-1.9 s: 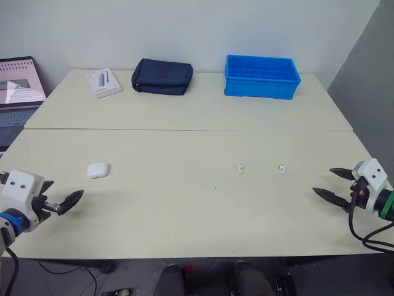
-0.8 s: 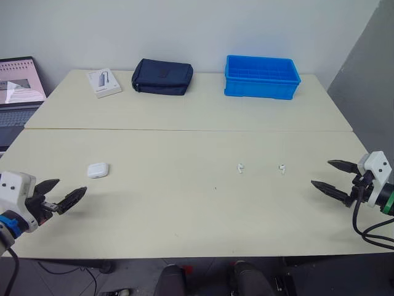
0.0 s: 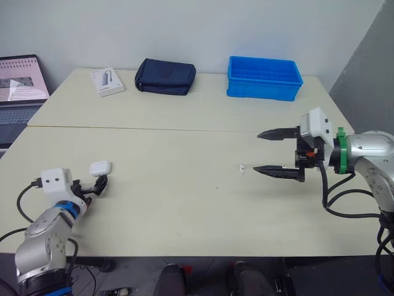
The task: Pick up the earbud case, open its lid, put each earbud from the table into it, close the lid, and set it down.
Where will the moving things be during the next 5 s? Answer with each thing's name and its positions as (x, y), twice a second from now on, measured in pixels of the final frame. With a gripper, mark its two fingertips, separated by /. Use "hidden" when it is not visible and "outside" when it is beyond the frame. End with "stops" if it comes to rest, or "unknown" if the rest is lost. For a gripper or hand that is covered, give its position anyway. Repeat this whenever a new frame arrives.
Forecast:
white earbud case: (100, 168) (102, 166) (102, 166) (102, 165) (114, 167) (173, 176) (212, 178) (217, 179) (219, 179) (230, 183) (234, 187)
left gripper: (79, 180)/(106, 175) (85, 171)/(113, 167) (88, 169)/(113, 165) (90, 167)/(113, 163) (105, 167)/(125, 165) (167, 169)/(182, 182) (211, 166)/(219, 190) (217, 166)/(222, 192) (220, 166)/(224, 193) (208, 174)/(214, 200) (213, 178)/(220, 205)
right gripper: (257, 136)/(253, 168) (240, 143)/(242, 177) (239, 143)/(241, 177) (239, 143)/(241, 176) (241, 145)/(242, 178) (246, 159)/(244, 188) (228, 179)/(220, 193) (220, 180)/(215, 190) (217, 180)/(213, 187) (231, 180)/(227, 191) (237, 181)/(232, 195)

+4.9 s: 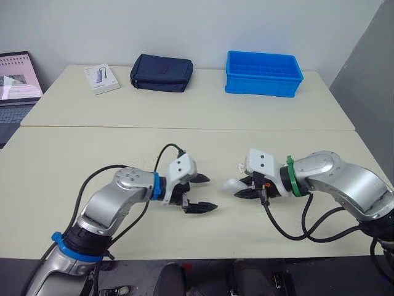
white earbud case: (235, 187) (230, 186) (231, 187) (231, 187) (225, 190) (223, 191) (220, 192) (202, 177) (184, 162) (170, 150) (172, 152)
left gripper: (211, 180)/(218, 207) (222, 172)/(229, 199) (224, 177)/(230, 197) (227, 182)/(231, 194) (222, 187)/(226, 197) (220, 187)/(224, 197) (218, 190)/(222, 200) (200, 177)/(206, 185) (181, 165)/(190, 169) (167, 155)/(177, 158) (169, 156)/(179, 159)
right gripper: (238, 181)/(233, 195) (233, 181)/(229, 195) (233, 180)/(230, 198) (233, 179)/(231, 200) (235, 161)/(237, 195) (223, 160)/(224, 195) (222, 157)/(222, 191) (262, 164)/(257, 195) (302, 172)/(291, 199) (326, 175)/(310, 197) (284, 164)/(264, 176)

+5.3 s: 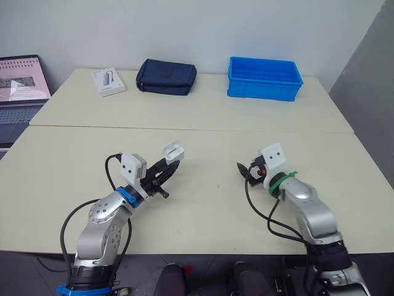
white earbud case: (173, 153) (173, 158) (174, 164) (174, 168) (173, 171) (173, 174) (175, 174) (177, 173) (179, 168) (186, 156) (189, 149)
white earbud: (241, 167) (254, 186) (267, 204) (278, 217) (288, 222) (295, 226) (295, 226) (291, 221) (271, 196) (206, 145) (187, 138)
left gripper: (170, 157)/(180, 160) (170, 163)/(180, 166) (170, 168)/(180, 172) (170, 173)/(180, 176) (170, 176)/(179, 179) (170, 178)/(179, 181) (171, 178)/(181, 181) (173, 177)/(183, 180) (175, 173)/(185, 176) (183, 160)/(194, 163) (187, 153)/(199, 156)
right gripper: (259, 157)/(237, 163) (262, 178)/(249, 185) (265, 199)/(262, 207) (270, 212)/(273, 223) (277, 213)/(284, 229) (284, 214)/(292, 234) (288, 218)/(292, 233) (288, 216)/(289, 227) (269, 192)/(269, 199) (205, 141)/(201, 148) (188, 133)/(183, 139)

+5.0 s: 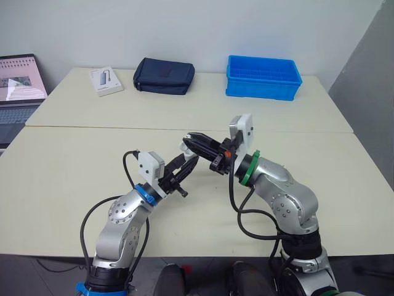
white earbud case: (189, 149) (191, 147) (192, 146) (192, 146) (192, 146) (192, 147) (191, 148) (190, 150) (190, 151) (192, 153) (191, 160)
white earbud: (187, 138) (188, 142) (189, 146) (190, 148) (190, 148) (190, 149) (189, 150) (188, 152) (188, 153) (190, 155) (189, 162)
white earbud: (283, 168) (283, 168) (283, 168) (283, 168) (283, 168) (283, 168) (283, 168) (283, 168) (281, 170) (278, 184) (301, 219)
left gripper: (187, 153)/(199, 156) (188, 152)/(199, 155) (189, 152)/(200, 155) (189, 151)/(200, 154) (188, 151)/(199, 154) (188, 152)/(199, 155) (187, 153)/(198, 156) (186, 154)/(196, 157) (186, 155)/(196, 158) (188, 157)/(199, 160) (187, 164)/(198, 167)
right gripper: (188, 133)/(183, 139) (188, 138)/(183, 143) (190, 139)/(180, 149) (225, 144)/(209, 162) (290, 160)/(272, 179) (334, 181)/(311, 198) (309, 169)/(286, 181) (295, 160)/(273, 164) (283, 164)/(272, 169) (275, 181)/(272, 187) (292, 217)/(295, 225)

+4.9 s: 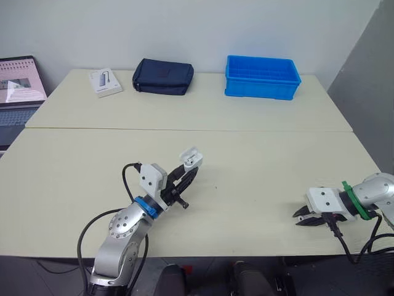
white earbud case: (191, 160) (191, 160) (192, 160) (192, 160) (192, 161) (193, 158) (197, 152) (198, 151) (198, 150) (200, 151) (225, 170)
white earbud: (189, 162) (188, 162) (189, 162) (190, 162) (190, 163) (191, 159) (195, 154) (196, 153) (197, 152) (199, 153) (221, 170)
white earbud: (301, 218) (299, 221) (299, 221) (298, 220) (298, 220) (268, 184) (208, 131) (203, 141) (203, 144) (205, 148) (231, 169)
left gripper: (187, 164)/(198, 167) (187, 164)/(198, 167) (187, 164)/(198, 167) (188, 165)/(199, 168) (188, 165)/(198, 168) (189, 162)/(199, 165) (193, 156)/(204, 160) (193, 155)/(204, 159) (194, 155)/(205, 158) (196, 155)/(207, 159) (220, 172)/(227, 180)
right gripper: (292, 216)/(295, 224) (289, 219)/(295, 231) (292, 216)/(296, 230) (295, 214)/(297, 229) (292, 215)/(293, 224) (265, 179)/(264, 187) (207, 125)/(203, 132) (203, 134)/(199, 141) (202, 138)/(197, 145) (219, 128)/(208, 146) (244, 140)/(237, 150)

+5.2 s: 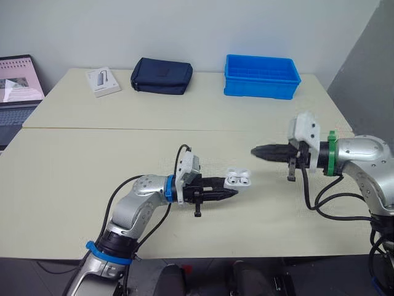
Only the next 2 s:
white earbud case: (238, 180) (239, 188) (231, 186) (218, 177) (207, 177)
left gripper: (233, 181)/(238, 192) (234, 187)/(239, 199) (228, 184)/(233, 193) (209, 178)/(214, 185) (179, 178)/(190, 193)
right gripper: (255, 148)/(251, 152) (243, 175)/(240, 179) (245, 182)/(242, 185) (250, 175)/(249, 182) (256, 171)/(256, 188)

